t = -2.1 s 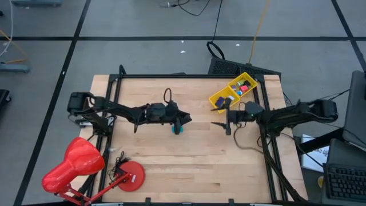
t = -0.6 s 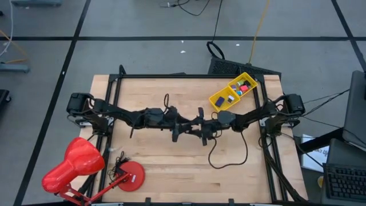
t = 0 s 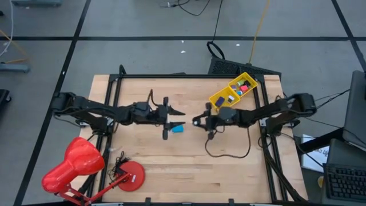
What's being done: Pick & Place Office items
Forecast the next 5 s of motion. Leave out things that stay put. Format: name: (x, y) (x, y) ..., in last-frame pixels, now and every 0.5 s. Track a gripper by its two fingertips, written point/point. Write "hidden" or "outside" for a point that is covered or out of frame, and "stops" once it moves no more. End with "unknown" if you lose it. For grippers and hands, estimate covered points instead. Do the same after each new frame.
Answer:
small black binder clip: (196, 122) (225, 87) (231, 86) (234, 87) (227, 100) (222, 114) (224, 115) (223, 110) (226, 94) (236, 86) (238, 88)
robot's left gripper: (185, 114)/(186, 122) (176, 112)/(177, 118) (174, 111)/(176, 116) (174, 111)/(176, 116) (174, 111)/(176, 117) (174, 111)/(176, 117) (174, 111)/(176, 117) (174, 111)/(176, 117) stops
robot's right gripper: (193, 124)/(193, 119) (221, 88)/(224, 85) (232, 85)/(236, 83) (234, 85)/(238, 83) (220, 111)/(218, 107) (222, 113)/(220, 108) (227, 116)/(224, 111) (224, 116)/(221, 112) (223, 88)/(226, 86) (234, 85)/(238, 83) (237, 84)/(242, 81)

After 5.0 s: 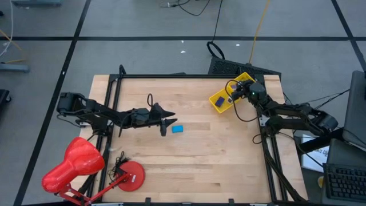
light blue eraser: (177, 129) (177, 129) (177, 129) (177, 129) (177, 129) (179, 123) (187, 118) (193, 116) (194, 117) stops
robot's left gripper: (176, 114)/(178, 119) (176, 114)/(178, 120) (172, 119)/(174, 125) (174, 121)/(177, 131) (178, 124)/(180, 133) (179, 124)/(180, 129) (192, 112)/(192, 116) (195, 111)/(195, 116) (195, 112)/(195, 117) (194, 115)/(194, 125) (180, 120)/(177, 134)
robot's right gripper: (237, 84)/(242, 81) (228, 84)/(237, 79) (219, 90)/(225, 83) (219, 91)/(224, 83) (219, 91)/(224, 84) (215, 101)/(217, 94) (208, 114)/(208, 107) (196, 122)/(195, 114) (192, 121)/(191, 116) (192, 120)/(192, 119) (194, 118)/(194, 117)

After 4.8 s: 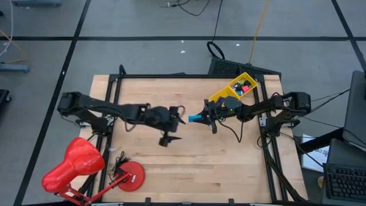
light blue eraser: (195, 118) (201, 111) (215, 101) (226, 96) (226, 99) (225, 102) stops
robot's left gripper: (186, 124)/(183, 137) (164, 113)/(164, 127) (147, 110)/(148, 123) (142, 109)/(143, 122) stops
robot's right gripper: (193, 119)/(193, 118) (198, 115)/(198, 113) (212, 104)/(212, 103) (226, 98)/(227, 97) (225, 99)/(227, 97) (223, 97)/(226, 93) (226, 110)/(227, 105) (228, 118)/(229, 113) (228, 127)/(228, 122) stops

